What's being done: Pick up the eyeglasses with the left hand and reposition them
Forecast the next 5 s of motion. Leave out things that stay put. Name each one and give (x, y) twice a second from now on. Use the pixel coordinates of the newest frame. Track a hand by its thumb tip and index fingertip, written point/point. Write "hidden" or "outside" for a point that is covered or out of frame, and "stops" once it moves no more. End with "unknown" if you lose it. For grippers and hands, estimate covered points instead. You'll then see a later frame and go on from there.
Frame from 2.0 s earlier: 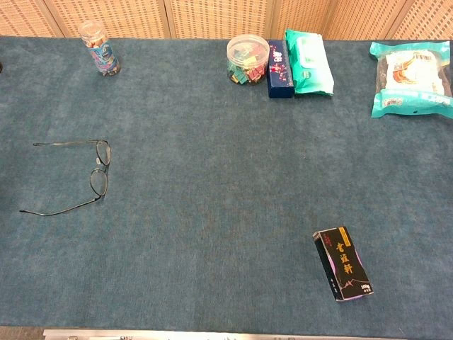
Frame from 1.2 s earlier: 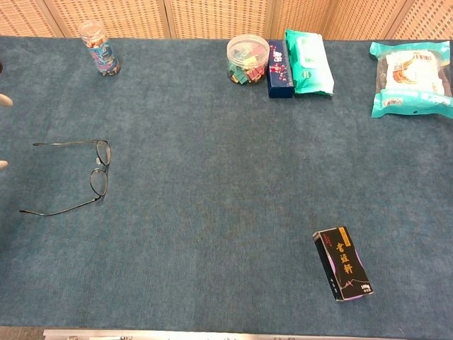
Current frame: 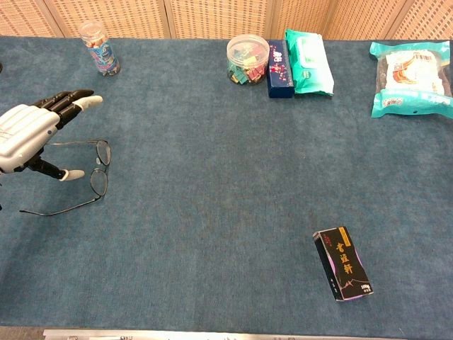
thin-framed eyeglasses: (86, 174) (86, 174) (86, 172) (98, 166) (115, 164) (122, 168) stops
left robot hand: (83, 173)/(101, 99) (88, 178)/(108, 108) (97, 178)/(118, 111) (112, 182)/(137, 115) (124, 191)/(155, 122) (130, 198)/(164, 125) (128, 204)/(164, 128) (111, 196)/(143, 115) (101, 193)/(130, 106) (96, 191)/(114, 100) (118, 198)/(134, 108)

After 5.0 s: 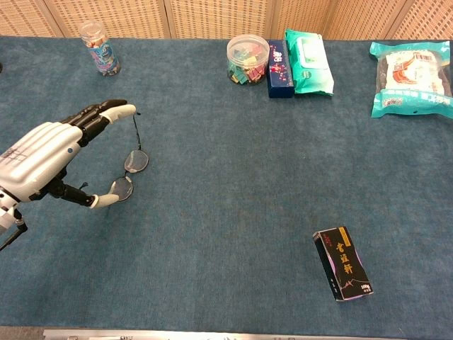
thin-framed eyeglasses: (124, 169) (124, 169) (124, 169) (124, 169) (123, 169) (121, 168) (118, 166) (115, 163) (114, 160) (114, 163) (110, 168)
left robot hand: (118, 198)/(134, 108) (132, 198)/(149, 112) (138, 195)/(155, 110) (141, 193)/(156, 109) (131, 186)/(143, 106) (112, 181)/(123, 100) (84, 167)/(93, 86) (68, 147)/(77, 66) (67, 134)/(74, 52) (66, 147)/(65, 60) (61, 155)/(57, 67)

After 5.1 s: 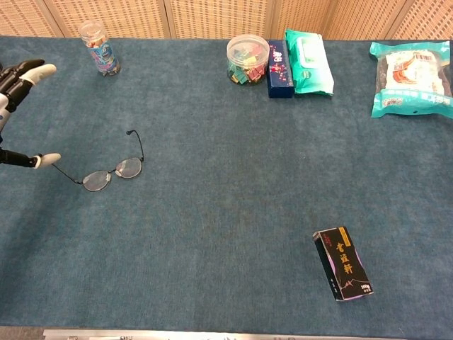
left robot hand: (59, 157)/(55, 68) (67, 166)/(60, 77) (62, 177)/(52, 85) (28, 178)/(9, 83) (23, 169)/(13, 86) (47, 162)/(44, 82) (68, 159)/(69, 82) (84, 161)/(89, 88) (76, 168)/(81, 95) (60, 164)/(63, 90) (69, 156)/(74, 83)

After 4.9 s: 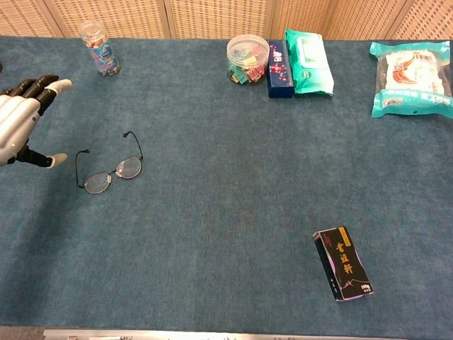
left robot hand: (66, 156)/(71, 83) (80, 155)/(87, 84) (95, 154)/(103, 86) (104, 155)/(111, 89) (111, 155)/(117, 90) (114, 154)/(119, 90) (98, 143)/(99, 72) (67, 121)/(60, 33) (100, 114)/(100, 20) (131, 122)/(139, 31) (135, 129)/(143, 45)

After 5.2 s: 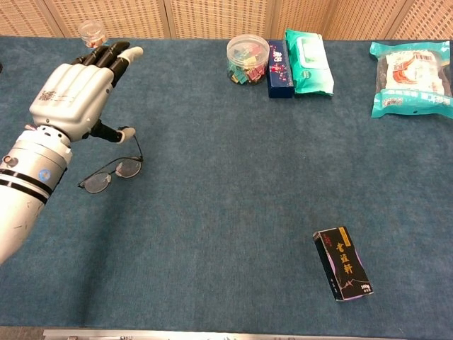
thin-framed eyeglasses: (115, 170) (130, 174) (136, 174) (134, 176) stops
left robot hand: (134, 131)/(142, 50) (145, 139)/(156, 56) (154, 146)/(167, 63) (157, 161)/(174, 80) (171, 161)/(192, 75) (181, 148)/(201, 61) (179, 144)/(198, 58) (169, 144)/(184, 64) (158, 148)/(168, 71) (147, 154)/(152, 80) (148, 160)/(154, 85)

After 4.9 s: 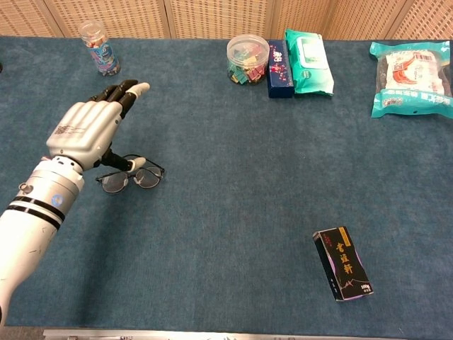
left robot hand: (144, 160)/(149, 86) (160, 159)/(168, 80) (154, 150)/(159, 74) (143, 151)/(145, 79) (135, 157)/(137, 88) (131, 158)/(138, 90) (127, 158)/(139, 91) (124, 160)/(140, 96) (125, 163)/(143, 100) (125, 162)/(142, 99) (115, 154)/(128, 86)

